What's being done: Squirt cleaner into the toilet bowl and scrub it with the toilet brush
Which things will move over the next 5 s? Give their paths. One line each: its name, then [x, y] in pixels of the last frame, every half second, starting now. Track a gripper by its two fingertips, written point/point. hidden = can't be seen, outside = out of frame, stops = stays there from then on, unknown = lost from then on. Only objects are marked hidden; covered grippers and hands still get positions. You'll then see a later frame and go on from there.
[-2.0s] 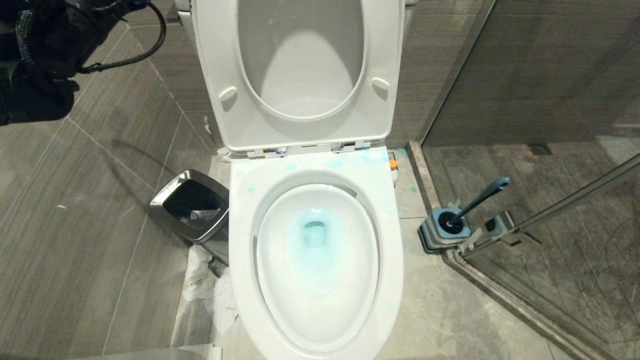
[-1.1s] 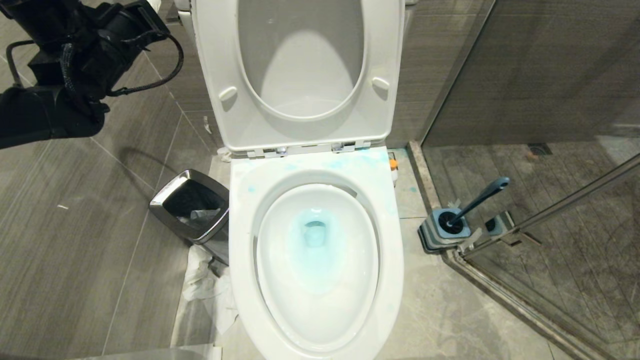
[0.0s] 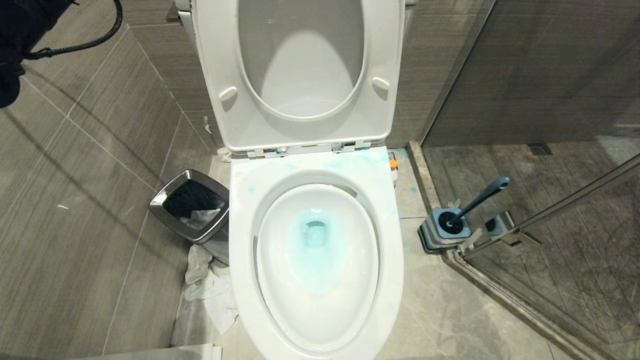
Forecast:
robot's left gripper: outside outside outside outside outside outside [192, 19]/[193, 19] [192, 18]/[193, 17] [185, 7]/[186, 6] outside outside

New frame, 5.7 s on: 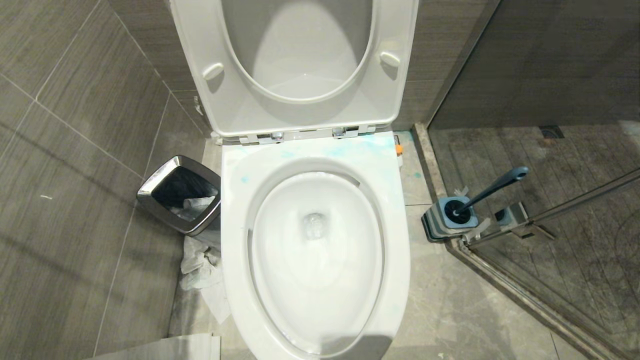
white toilet lid: [298, 52] [298, 52] [298, 52] [298, 52] [298, 52] [298, 52] [300, 53] [299, 58] [307, 111] [321, 206] [321, 229]
white toilet seat ring: [298, 62] [298, 62] [298, 62] [298, 62] [298, 62] [298, 62] [299, 64] [299, 68] [307, 127] [320, 227] [320, 244]
robot's left gripper: outside outside outside outside outside outside outside outside [208, 77]/[208, 77] [201, 173]/[201, 173] [193, 194]/[193, 194]

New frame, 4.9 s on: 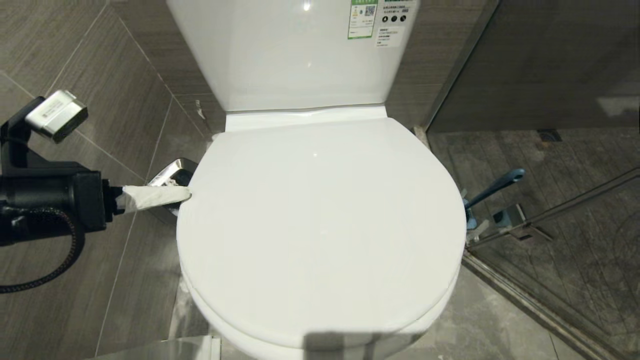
white toilet lid: [321, 231] [319, 214] [319, 216] [321, 234] [321, 250] stops
white toilet seat ring: [320, 246] [319, 233] [319, 235] hidden hidden hidden hidden hidden hidden hidden hidden
robot's left gripper: [194, 195]/[194, 195] [192, 188]/[193, 188] [219, 162]/[219, 162] [255, 225]/[256, 225] [268, 253]/[268, 253] [270, 272]/[271, 272] [268, 271]/[268, 271] [222, 211]/[223, 211] [88, 155]/[90, 155] outside outside

